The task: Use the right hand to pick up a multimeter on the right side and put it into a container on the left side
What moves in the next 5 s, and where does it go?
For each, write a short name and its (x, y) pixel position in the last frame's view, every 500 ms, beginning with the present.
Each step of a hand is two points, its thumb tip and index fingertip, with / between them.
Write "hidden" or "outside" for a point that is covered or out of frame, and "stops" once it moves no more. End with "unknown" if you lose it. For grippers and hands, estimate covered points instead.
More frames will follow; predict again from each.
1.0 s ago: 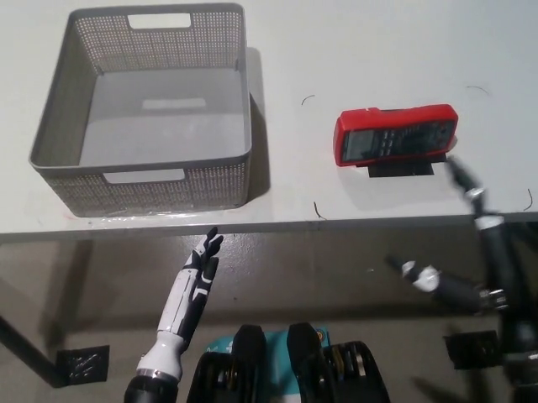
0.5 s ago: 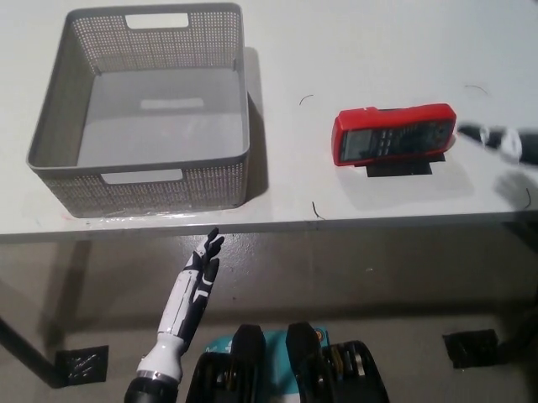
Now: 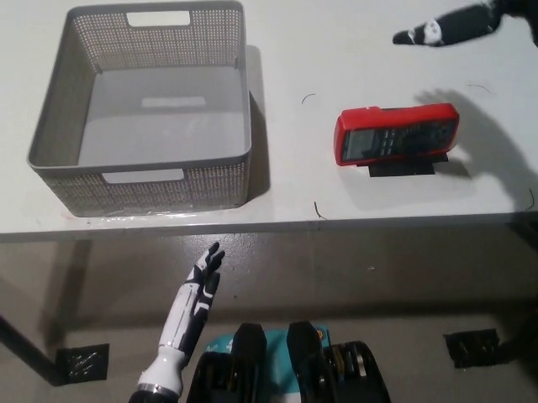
red multimeter: (396, 135) (396, 135) (396, 135) (397, 132) (398, 129) (402, 126) (405, 119) (408, 123) (411, 126) (425, 124) (435, 105)
left robot hand: (217, 274)/(217, 243) (224, 290)/(225, 259) (224, 290)/(225, 259) (224, 291)/(226, 261) (224, 293)/(226, 263) (226, 294)/(227, 264) (228, 292)/(229, 263) (228, 290)/(229, 261) (227, 290)/(228, 260) (226, 294)/(228, 264) (226, 296)/(228, 265)
right robot hand: (394, 39)/(446, 0) (403, 64)/(403, 0) (398, 102)/(393, 51) (385, 142)/(373, 88) (379, 152)/(368, 102) (383, 145)/(376, 94) (393, 135)/(389, 87) (400, 131)/(399, 86) (404, 125)/(409, 90) (429, 113)/(449, 94) (454, 93)/(446, 76)

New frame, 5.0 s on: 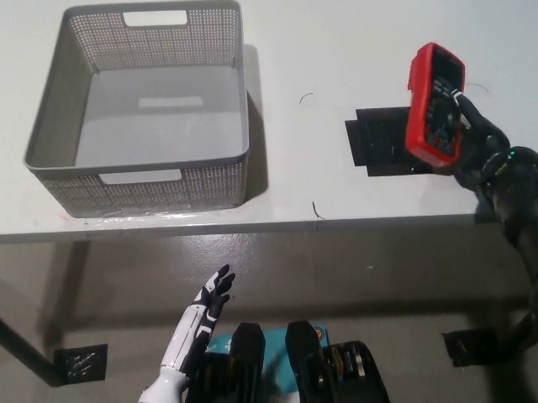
red multimeter: (435, 105) (396, 78) (337, 12) (249, 13) (185, 47) (183, 34) (164, 52) (141, 109) (136, 121) stops
left robot hand: (226, 296)/(228, 265) (226, 296)/(228, 266) (229, 297)/(231, 268) (233, 303)/(236, 273) (239, 306)/(243, 276) (245, 308)/(250, 280) (257, 334)/(266, 302) (269, 341)/(277, 311) (272, 344)/(279, 314) (270, 349)/(278, 320) (267, 361)/(275, 331)
right robot hand: (454, 93)/(446, 76) (426, 72)/(406, 58) (377, 0)/(350, 0) (279, 0)/(252, 0) (206, 25)/(184, 15) (198, 10)/(173, 7) (190, 13)/(168, 0) (205, 12)/(181, 0) (274, 10)/(248, 0) (356, 130)/(338, 83) (384, 303)/(381, 226)

